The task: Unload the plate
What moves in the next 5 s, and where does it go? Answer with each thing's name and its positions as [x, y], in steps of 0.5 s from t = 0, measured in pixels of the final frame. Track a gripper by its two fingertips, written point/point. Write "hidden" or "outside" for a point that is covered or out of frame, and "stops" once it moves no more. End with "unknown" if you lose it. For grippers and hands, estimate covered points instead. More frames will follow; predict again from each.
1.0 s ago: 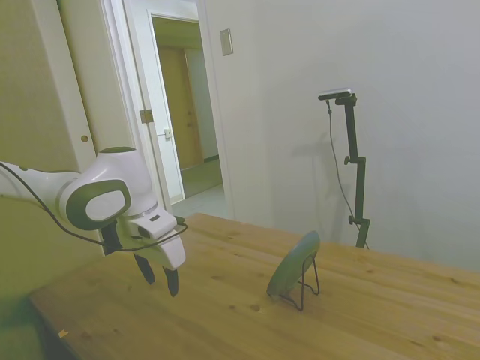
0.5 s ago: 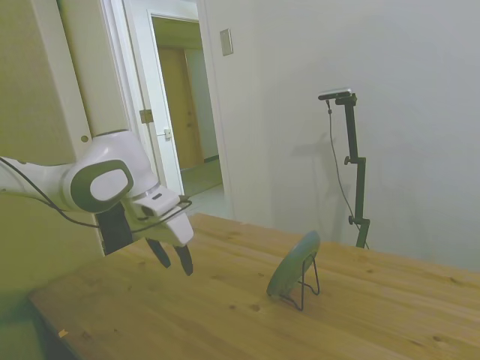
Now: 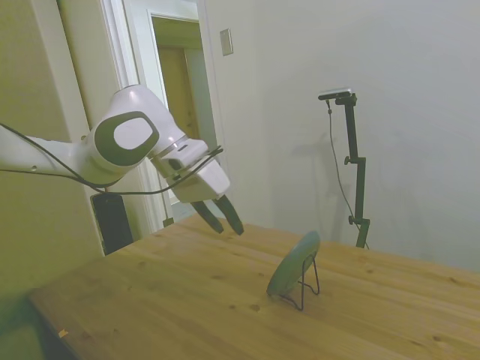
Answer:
green plate: [294, 265] [294, 265] [294, 265] [294, 265] [294, 265] [294, 265] [294, 265] [292, 263] [286, 246] [272, 232] [241, 233]
gripper: [241, 231]/[223, 230] [295, 231]/[275, 230] [309, 237]/[288, 233] [300, 242]/[280, 237] [313, 255]/[292, 248] [314, 256]/[293, 250] [305, 252]/[292, 249] [302, 251]/[298, 250] [303, 243]/[303, 243] [283, 214]/[283, 214] [255, 226]/[255, 226]

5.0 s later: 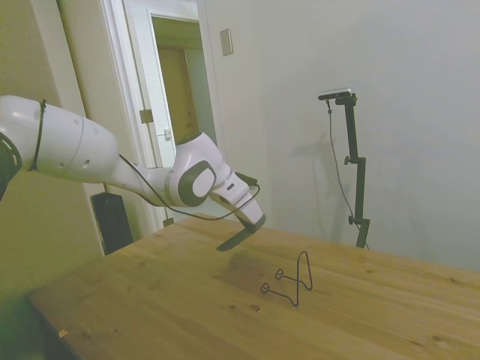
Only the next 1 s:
green plate: [241, 233] [239, 252] [239, 256]
gripper: [255, 226]/[255, 226] [253, 260]/[253, 260] [254, 262]/[254, 262]

